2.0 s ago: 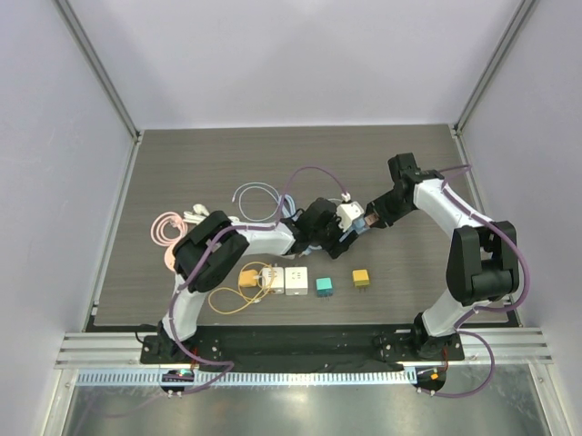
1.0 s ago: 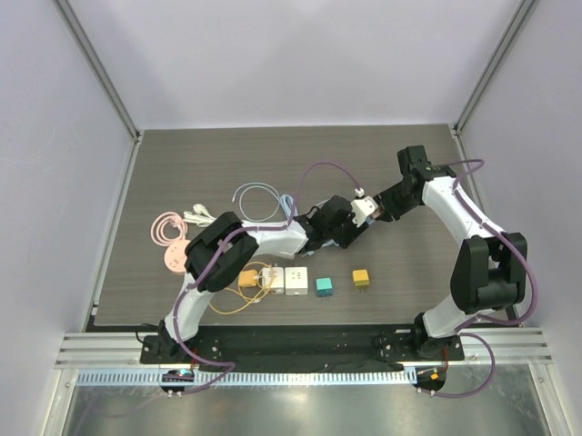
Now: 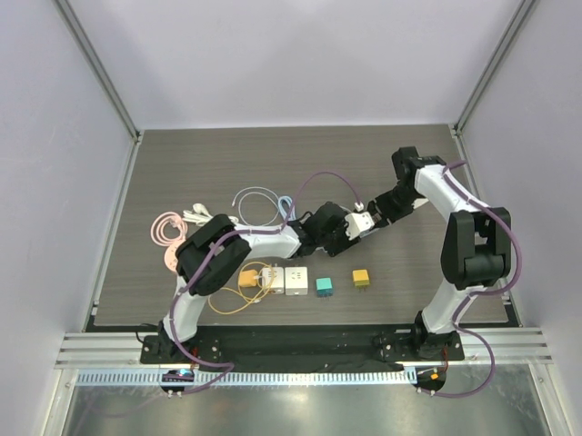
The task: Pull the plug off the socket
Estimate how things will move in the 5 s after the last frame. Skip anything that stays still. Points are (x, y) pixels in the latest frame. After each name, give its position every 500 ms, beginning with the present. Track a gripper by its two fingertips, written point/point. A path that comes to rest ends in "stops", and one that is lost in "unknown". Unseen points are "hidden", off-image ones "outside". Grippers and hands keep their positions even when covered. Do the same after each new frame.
light blue power strip: (355, 235) (353, 237) (354, 238) (353, 238) (363, 252) (366, 257) (359, 256) stops
pink cube plug: (376, 220) (375, 219) (377, 220) (375, 216) (370, 208) (386, 227) (385, 267) (383, 280) stops
blue charger plug with thin cable: hidden (360, 229) (362, 230) (361, 229) hidden hidden (366, 248) (366, 249) hidden hidden hidden
robot's left gripper: (341, 236)/(347, 248) (344, 244)/(349, 256) (340, 238)/(346, 249) (343, 242)/(348, 253) (346, 248)/(351, 261) (349, 254)/(353, 267) (345, 242)/(354, 262) (358, 247)/(367, 268) (361, 241)/(371, 260) (367, 242)/(373, 254) (369, 243)/(374, 256)
robot's right gripper: (366, 221)/(371, 229) (369, 230)/(374, 238) (367, 218)/(371, 226) (369, 220)/(374, 228) (362, 202)/(367, 210) (393, 229)/(398, 238) (385, 270)/(391, 278) (373, 268)/(386, 286) (386, 251)/(403, 273) (388, 241)/(402, 262) (376, 229)/(388, 250)

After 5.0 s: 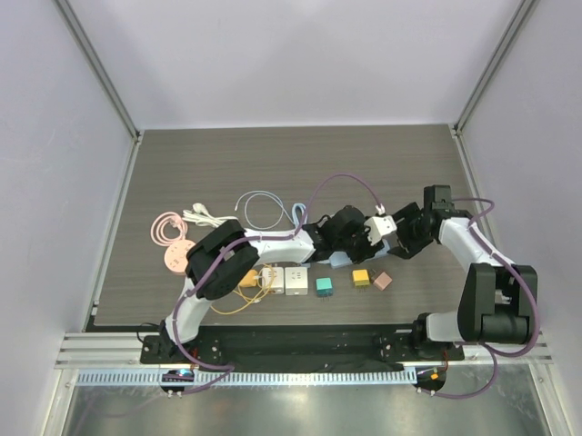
light blue power strip: (360, 253) (358, 250) (357, 248) (356, 247) (348, 245) (345, 242) (356, 242) (376, 217) (384, 203) (388, 197) (387, 197)
blue charger plug with thin cable: hidden hidden hidden hidden hidden hidden (376, 221) (357, 232) (366, 271) hidden hidden
robot's left gripper: (369, 243)/(374, 255) (368, 239)/(372, 252) (368, 235)/(372, 249) (365, 234)/(369, 247) (359, 234)/(364, 247) (355, 229)/(362, 241) (372, 213)/(377, 226) (359, 225)/(362, 240) (370, 267)/(371, 281) (347, 284)/(350, 296) (340, 277)/(347, 299)
robot's right gripper: (377, 229)/(389, 251) (371, 228)/(382, 249) (367, 231)/(377, 249) (365, 232)/(372, 247) (360, 233)/(367, 247) (359, 229)/(367, 242) (370, 228)/(379, 241) (388, 205)/(396, 218) (400, 186)/(408, 199) stops

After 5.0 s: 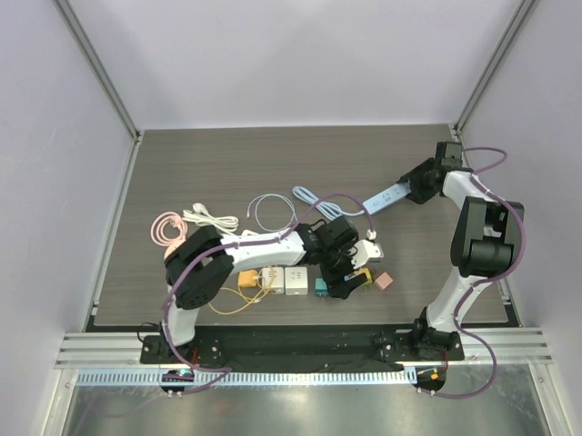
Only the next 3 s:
light blue power strip: (387, 197) (388, 194) (392, 179) (398, 175) stops
robot's left gripper: (341, 275)/(347, 298) (338, 248)/(346, 277) (230, 194)/(257, 198) (219, 215)/(245, 206) (249, 233)/(275, 230) (245, 261)/(265, 262) (256, 265)/(260, 272)
robot's right gripper: (401, 184)/(409, 196) (402, 181)/(409, 194) (406, 168)/(410, 181) (411, 149)/(424, 171) (365, 152)/(395, 165) (344, 243)/(370, 248) (354, 250)/(367, 260)

